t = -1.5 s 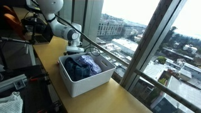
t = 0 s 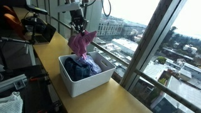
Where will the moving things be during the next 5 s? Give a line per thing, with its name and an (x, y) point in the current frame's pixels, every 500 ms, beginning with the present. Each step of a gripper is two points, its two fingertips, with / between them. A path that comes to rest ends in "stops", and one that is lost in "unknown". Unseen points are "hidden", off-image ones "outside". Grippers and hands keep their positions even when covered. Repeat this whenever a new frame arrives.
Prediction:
pink cloth: (81, 43) (78, 58) (76, 66) (78, 65) stops
gripper: (83, 36)/(82, 36) (78, 60)/(77, 60) (77, 70)/(76, 70) (81, 66)/(75, 65) (85, 51)/(76, 50) (88, 47)/(80, 46) (89, 49)/(82, 48) (86, 55)/(79, 53) (85, 56)/(79, 54) (84, 57)/(80, 55) (82, 56)/(82, 56)

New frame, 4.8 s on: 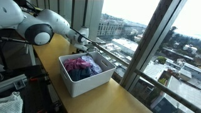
pink cloth: (77, 64) (77, 64) (77, 64) (77, 64) (77, 64) (76, 65) (74, 67) (72, 68) stops
brown plush toy: (78, 55) (78, 54) (79, 46) (82, 38) (87, 42) (87, 56) (85, 67) (82, 69) stops
gripper: (83, 56)/(81, 56) (81, 54)/(81, 54) (81, 45)/(81, 45) (85, 37)/(85, 37) (91, 41)/(91, 41) (95, 51)/(95, 51) (88, 71)/(88, 71) (87, 74)/(83, 72) (86, 63)/(79, 60) (85, 55)/(77, 52) (85, 55)/(77, 52)

